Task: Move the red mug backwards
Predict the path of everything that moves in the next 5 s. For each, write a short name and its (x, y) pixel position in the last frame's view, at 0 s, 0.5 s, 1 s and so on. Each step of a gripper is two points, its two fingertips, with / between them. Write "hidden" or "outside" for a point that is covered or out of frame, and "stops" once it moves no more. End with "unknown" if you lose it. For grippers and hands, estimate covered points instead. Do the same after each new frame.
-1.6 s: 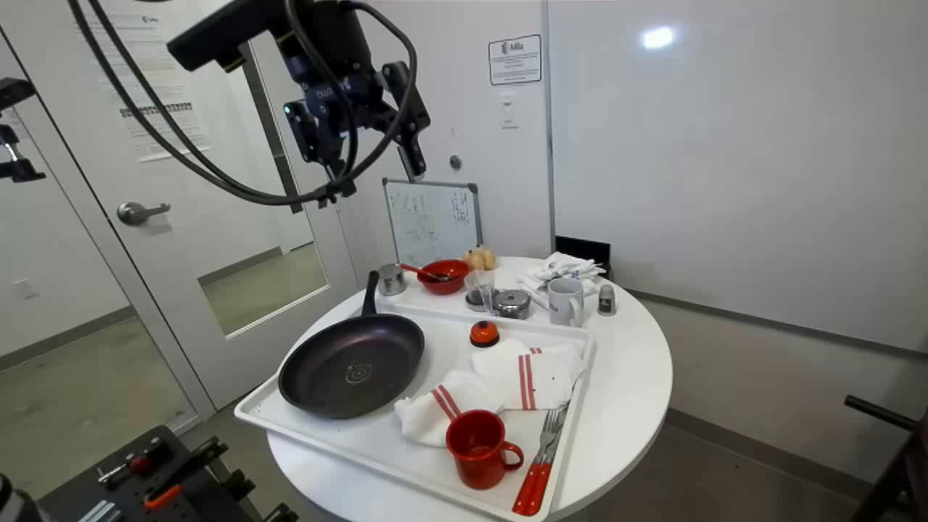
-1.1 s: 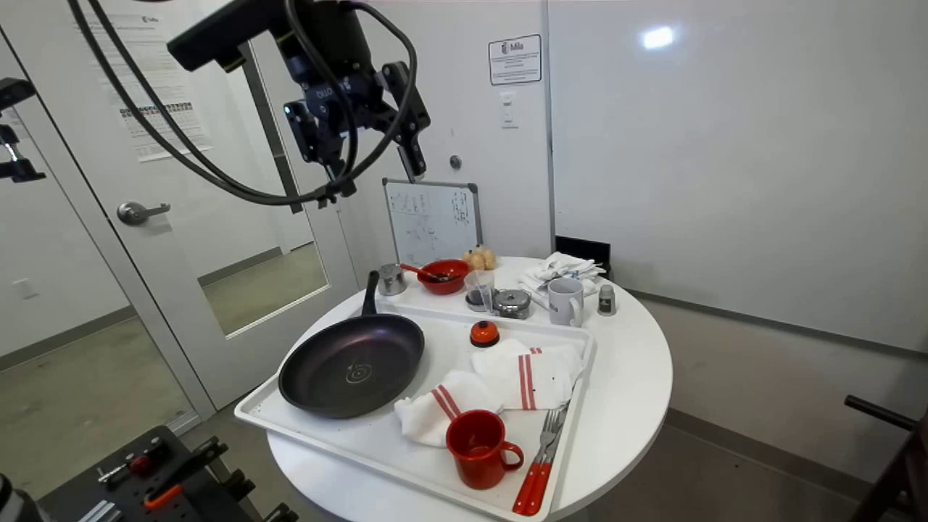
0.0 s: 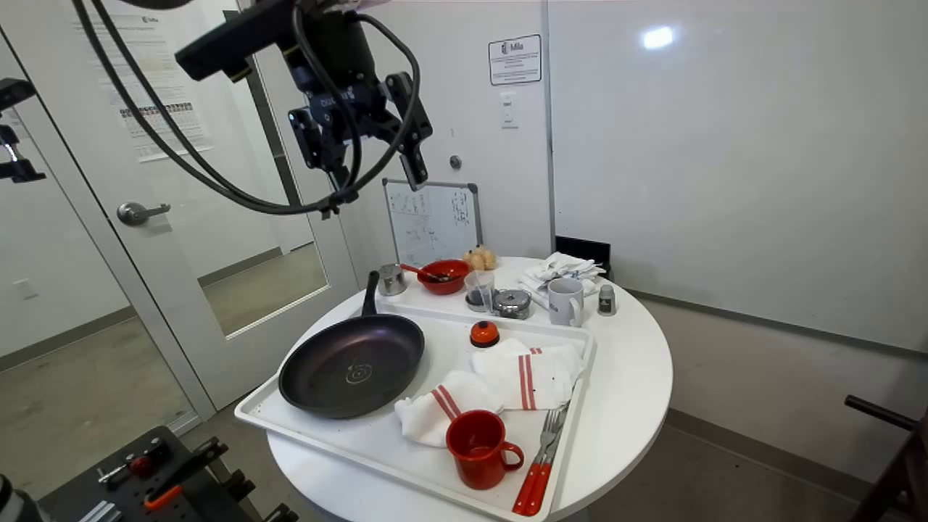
gripper: (422, 188)/(360, 202) (452, 247)/(395, 246) (474, 314)/(423, 297) (484, 356)/(439, 330) (491, 400)/(448, 367) (494, 424)/(452, 387) (493, 425)/(451, 388) (498, 436)/(458, 397) (504, 456)/(466, 415) (505, 476)/(465, 435) (508, 501)/(467, 457)

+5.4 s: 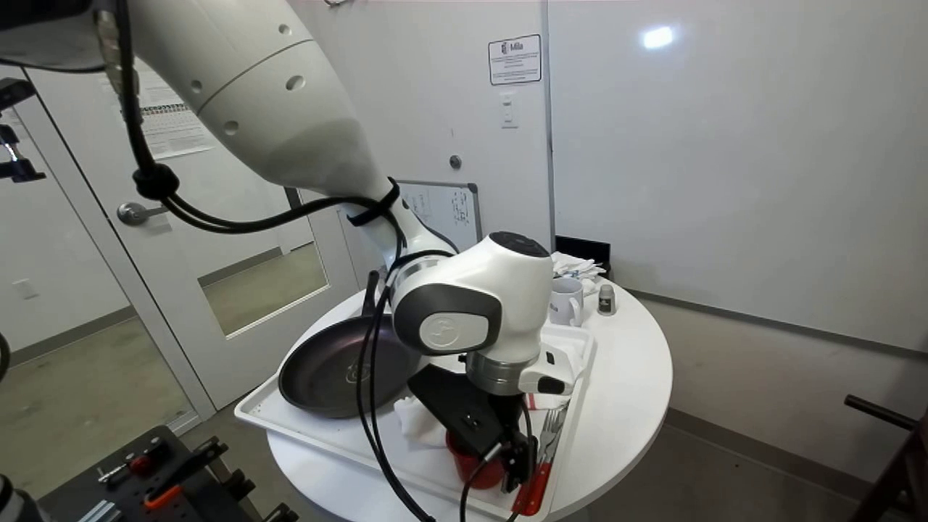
red mug: (480, 449) (480, 449) (477, 449) (472, 443) (468, 420) (466, 374) (459, 328) (457, 292) (457, 277) (460, 275) (464, 271)
gripper: (508, 491)/(468, 449) (494, 478)/(473, 456) (486, 471)/(482, 467) (491, 463)/(488, 460) (488, 435)/(484, 433) (490, 372)/(486, 371) (479, 321)/(475, 321) (477, 281)/(474, 281) (477, 270)/(473, 271) (478, 269)/(474, 270) (483, 265)/(479, 266)

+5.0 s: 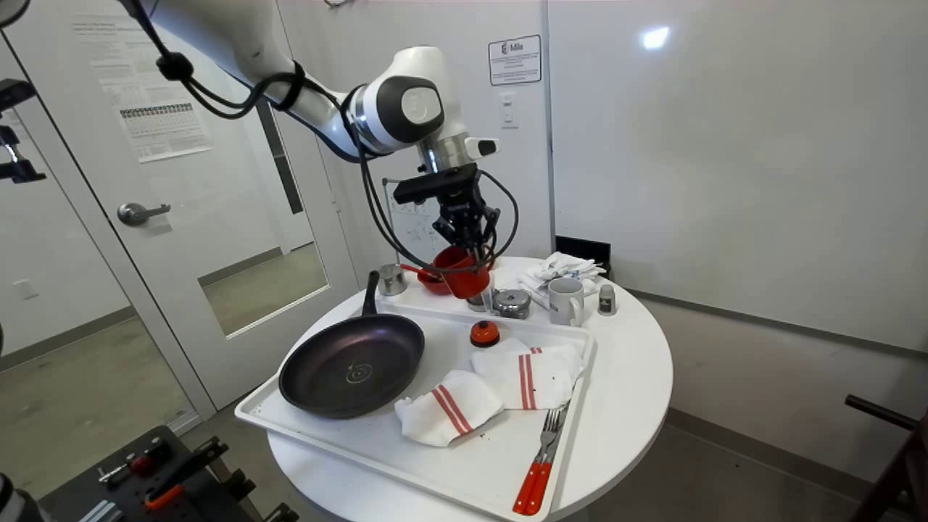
red mug: (464, 271) (463, 257) (460, 256) (452, 264) (446, 274) (445, 289) (445, 302) (447, 309) (449, 316) stops
gripper: (483, 265)/(479, 266) (481, 249)/(478, 249) (477, 247)/(474, 248) (464, 259)/(462, 259) (463, 269)/(460, 269) (460, 290)/(457, 290) (459, 301)/(456, 301) (462, 308)/(459, 308) (466, 315)/(463, 315) (467, 321)/(464, 320) (472, 320)/(461, 319)

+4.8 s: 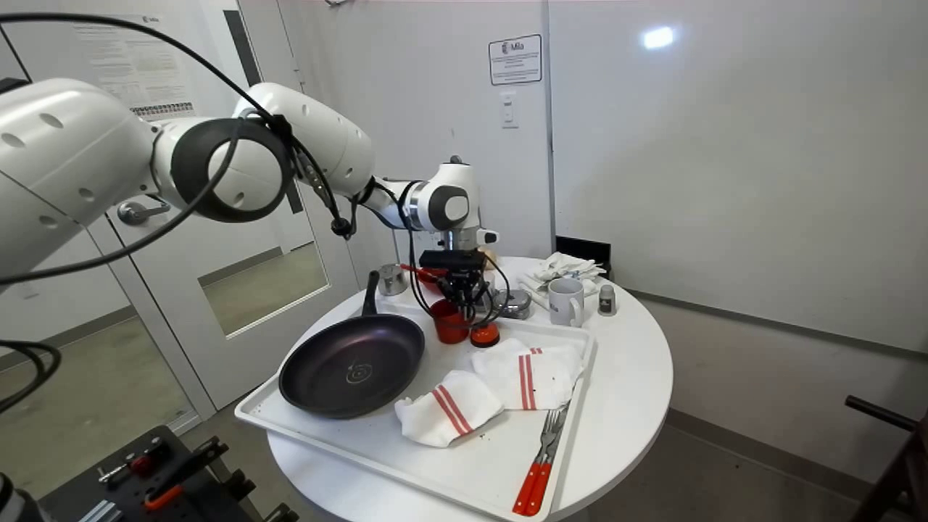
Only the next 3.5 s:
gripper: (467, 321)/(465, 320) (478, 317)/(456, 315) (485, 311)/(451, 309) (488, 285)/(453, 284) (484, 252)/(449, 253) (474, 260)/(438, 260) (452, 279)/(415, 276) (433, 292)/(394, 287)

